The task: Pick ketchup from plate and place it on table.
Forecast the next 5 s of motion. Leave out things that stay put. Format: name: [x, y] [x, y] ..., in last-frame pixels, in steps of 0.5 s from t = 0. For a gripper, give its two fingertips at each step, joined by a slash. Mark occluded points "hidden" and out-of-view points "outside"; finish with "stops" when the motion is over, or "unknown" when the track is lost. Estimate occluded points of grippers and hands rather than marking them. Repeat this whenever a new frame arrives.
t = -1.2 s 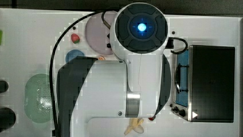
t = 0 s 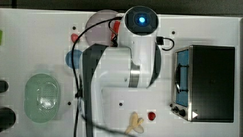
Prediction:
gripper: [136, 63]/[119, 50] [129, 60]/[113, 54] [128, 45]/[111, 42] [128, 42]/[112, 40] [126, 42]/[111, 42] [123, 38]/[112, 38] [122, 38]/[112, 37] [120, 38]/[108, 37] [131, 33]/[115, 30] [147, 61]/[131, 56] [142, 79]/[130, 75]

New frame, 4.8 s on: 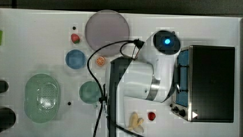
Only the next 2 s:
gripper: [145, 75]/[132, 71] [141, 81]/[129, 77] [139, 83]/[128, 79] [139, 79]/[123, 74] [143, 63]/[124, 53]

